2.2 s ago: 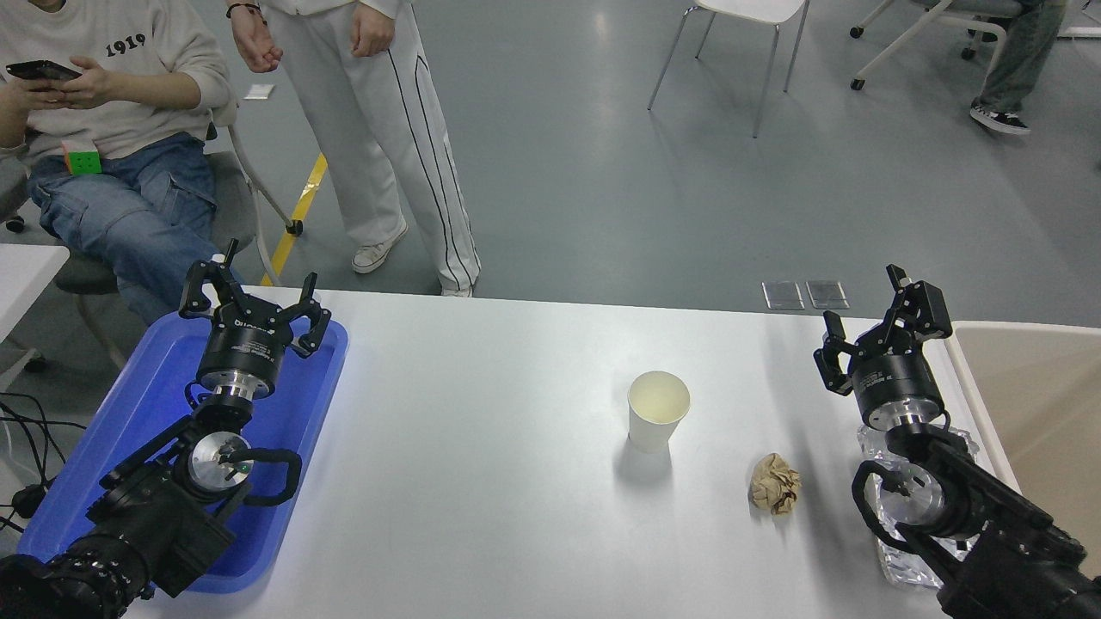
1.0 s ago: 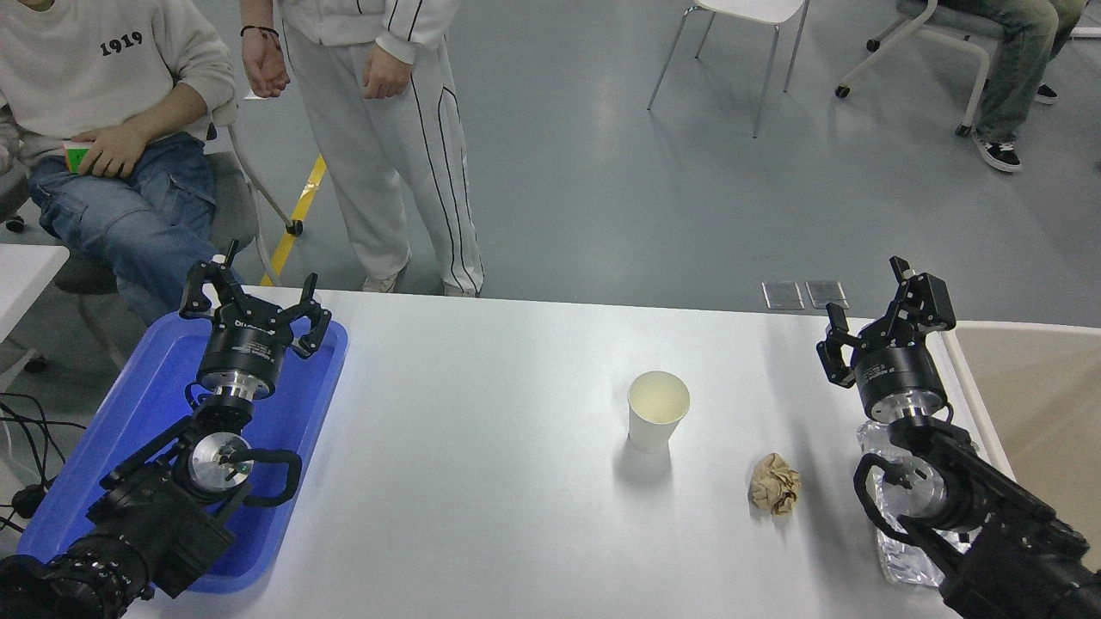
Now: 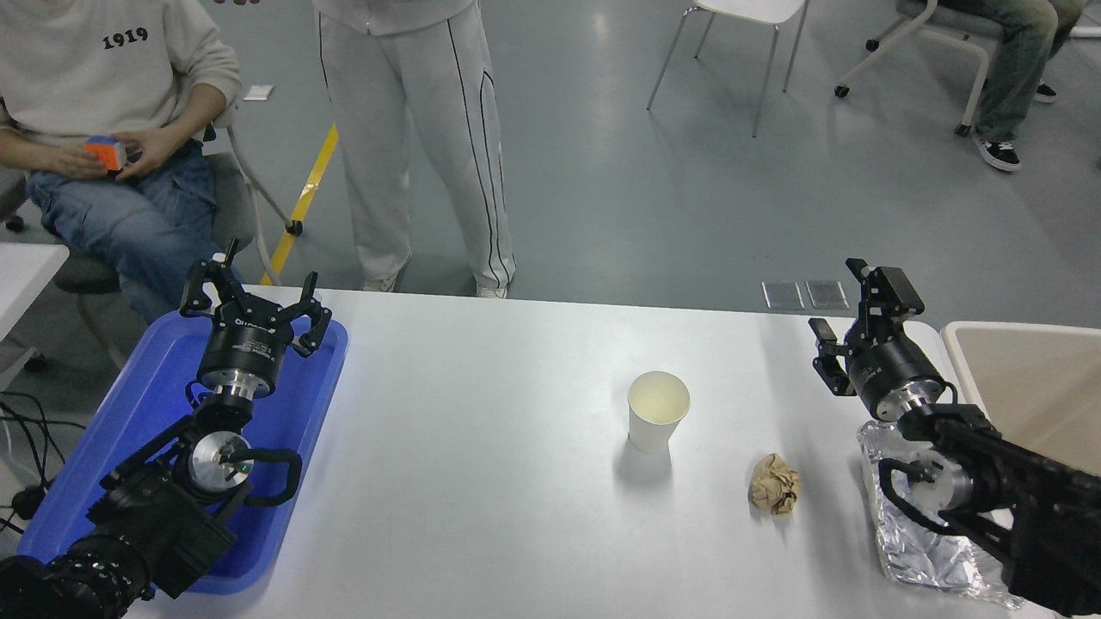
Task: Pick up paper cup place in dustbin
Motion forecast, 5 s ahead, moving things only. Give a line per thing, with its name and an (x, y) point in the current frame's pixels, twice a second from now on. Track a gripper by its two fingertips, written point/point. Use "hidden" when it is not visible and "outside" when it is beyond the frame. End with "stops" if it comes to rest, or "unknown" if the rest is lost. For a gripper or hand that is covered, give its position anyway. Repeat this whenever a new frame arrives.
robot's right gripper: (847, 264)/(813, 318) (829, 285)/(839, 339) (848, 317)/(886, 366) (818, 358)/(888, 375) (790, 317)/(875, 303) (778, 294)/(866, 259) (700, 333)/(777, 307) (658, 337)/(727, 319) (651, 370)/(715, 359) (660, 390)/(706, 385) (684, 412)/(684, 412)

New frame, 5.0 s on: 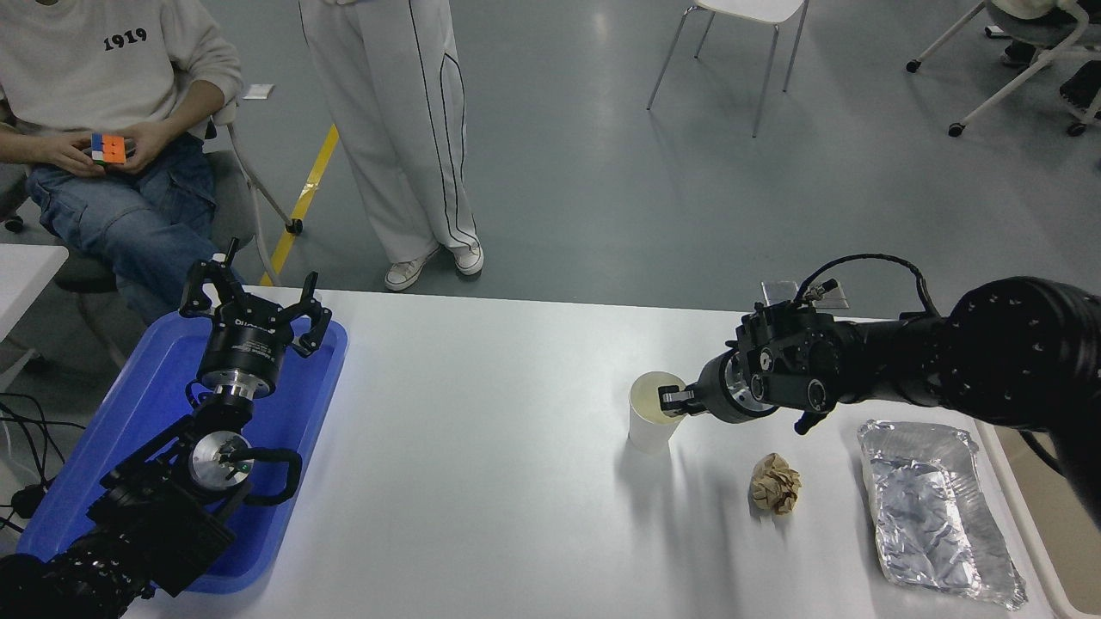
white paper cup: (655, 411) (655, 421) (699, 398) (732, 356) (765, 294) (888, 289) (1028, 341) hidden hidden (1096, 466) (1096, 455)
robot's right gripper: (684, 410)/(684, 410) (679, 422)/(679, 422) (720, 398)/(720, 398) (767, 336)/(767, 336) (795, 284)/(795, 284) (891, 274)/(891, 274) (1086, 332)/(1086, 332) outside outside outside outside

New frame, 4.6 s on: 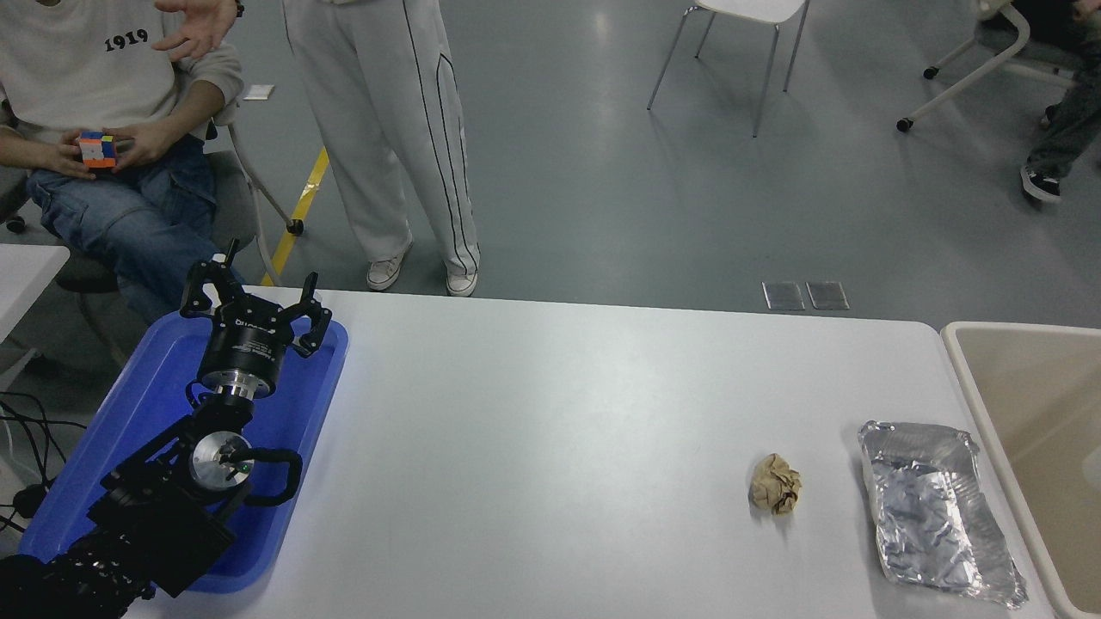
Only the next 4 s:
robot's right gripper: outside outside outside outside outside (1087, 441)/outside (1051, 468)/outside (1030, 460)/outside (973, 422)/(1077, 437)

